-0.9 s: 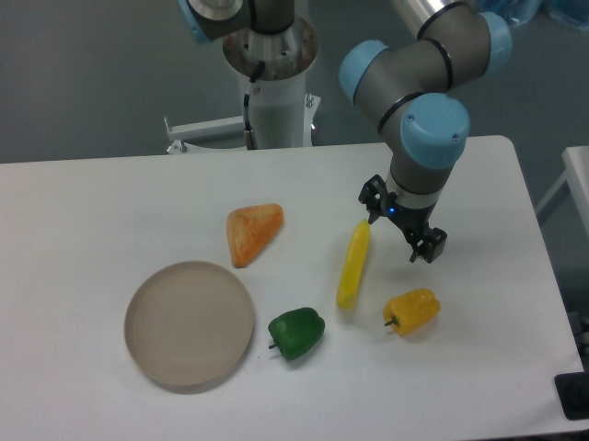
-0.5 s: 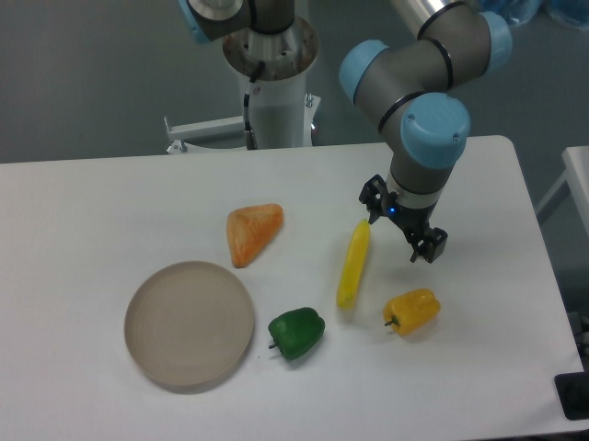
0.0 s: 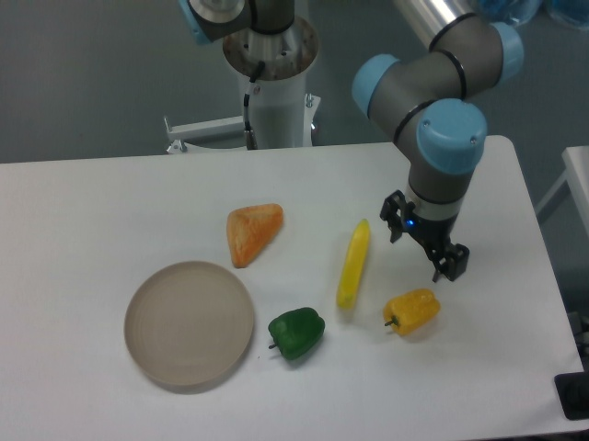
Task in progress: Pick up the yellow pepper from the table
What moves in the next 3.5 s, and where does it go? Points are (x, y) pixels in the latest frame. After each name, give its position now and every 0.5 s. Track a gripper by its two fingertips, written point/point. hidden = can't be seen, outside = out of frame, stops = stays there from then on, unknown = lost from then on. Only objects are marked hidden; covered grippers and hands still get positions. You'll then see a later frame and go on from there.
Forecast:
yellow bell pepper: (412, 311) (412, 311) (412, 311) (411, 307) (413, 289) (415, 270) (417, 253) (423, 242)
gripper: (434, 272)/(396, 237) (446, 308)/(409, 270) (429, 316)/(397, 277) (425, 319)/(395, 280) (414, 322)/(391, 290) (423, 312)/(402, 286) (437, 258)/(412, 234) (441, 253)/(416, 229)

